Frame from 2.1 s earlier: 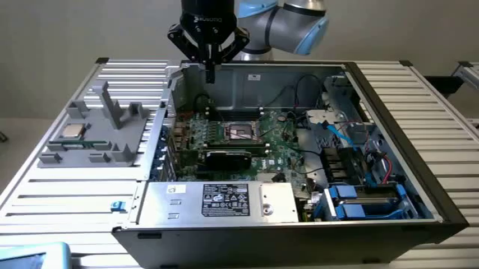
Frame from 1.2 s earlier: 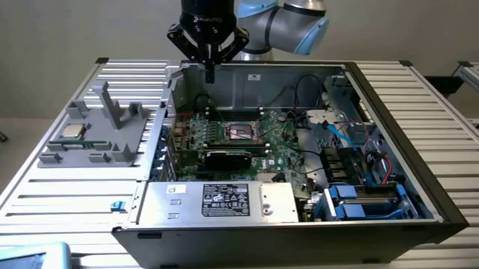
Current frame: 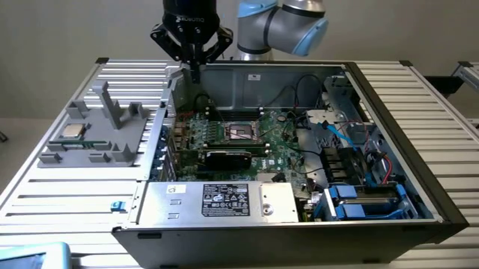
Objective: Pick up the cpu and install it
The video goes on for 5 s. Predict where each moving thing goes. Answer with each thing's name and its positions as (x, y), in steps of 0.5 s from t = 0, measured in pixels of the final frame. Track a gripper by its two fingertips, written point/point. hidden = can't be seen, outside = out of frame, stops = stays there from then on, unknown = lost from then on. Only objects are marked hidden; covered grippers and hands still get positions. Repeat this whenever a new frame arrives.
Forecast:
gripper: (199, 80)/(198, 80) (186, 80)/(185, 80) (174, 80)/(173, 80) (161, 80)/(160, 80) (149, 80)/(148, 80) (136, 81)/(135, 81) (125, 82)/(124, 82) (115, 84)/(114, 84) (106, 86)/(105, 86) (97, 86)/(96, 86) (88, 86)/(87, 86)

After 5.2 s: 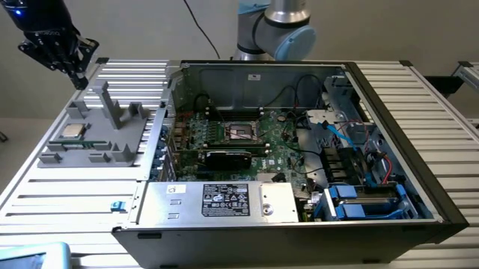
gripper: (84, 87)/(83, 86) (76, 87)/(75, 87) (68, 87)/(67, 87) (60, 87)/(59, 87) (54, 86)/(53, 86) (51, 87)/(50, 87) stops

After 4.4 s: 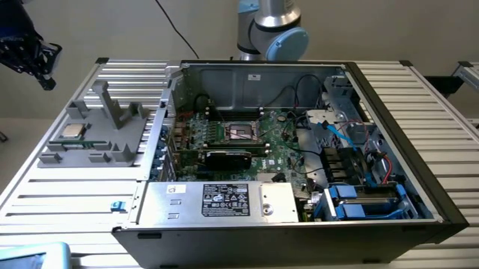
gripper: (51, 87)/(50, 87) (52, 87)/(48, 87) (57, 87)/(43, 87) (62, 86)/(37, 86) (64, 86)/(34, 86) (65, 88)/(33, 88) (65, 91)/(34, 91) (64, 94)/(32, 94) (65, 97)/(34, 97) (67, 100)/(35, 100) (68, 103)/(38, 104)

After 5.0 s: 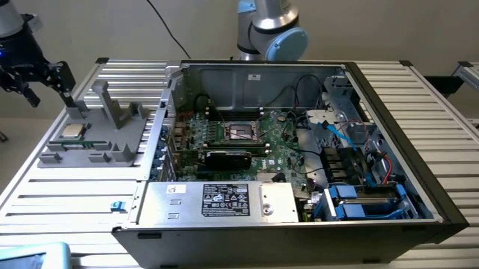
gripper: (68, 103)/(38, 104) (70, 106)/(40, 107) (72, 109)/(42, 110) (73, 112)/(43, 112) (73, 113)/(43, 113) (75, 116)/(45, 116) (76, 118)/(47, 119) (78, 120)/(49, 121) (80, 123)/(51, 123) (81, 125)/(53, 126) (82, 126)/(54, 127)

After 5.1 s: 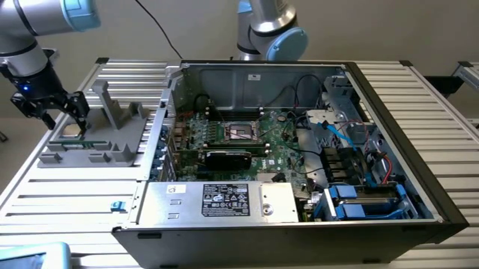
square silver CPU: (73, 131) (73, 131) (73, 131) (73, 131) (73, 131) (72, 131) (71, 131) (71, 131) (71, 130) (70, 129) (66, 123)
gripper: (82, 126)/(54, 127) (83, 127)/(54, 128) (84, 128)/(56, 129) (84, 130)/(56, 130) (85, 130)/(57, 130) (83, 131)/(61, 131) (83, 131)/(61, 131) (83, 131)/(61, 131) (82, 131)/(63, 131) (81, 130)/(62, 130) (78, 125)/(59, 125)

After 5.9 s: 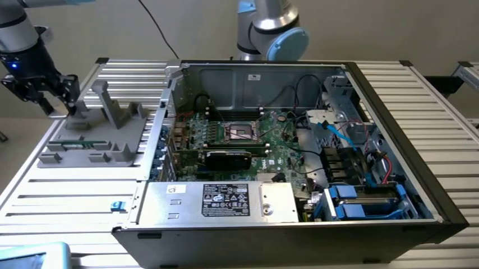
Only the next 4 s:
square silver CPU: (60, 111) (56, 104) (53, 96) (53, 88) (54, 80) (61, 74) (68, 69) (74, 63) (79, 60)
gripper: (72, 113)/(52, 113) (69, 106)/(47, 105) (67, 98)/(45, 98) (66, 90)/(44, 89) (68, 81)/(45, 81) (72, 74)/(48, 73) (79, 68)/(55, 67) (87, 63)/(63, 62) (97, 61)/(73, 60)

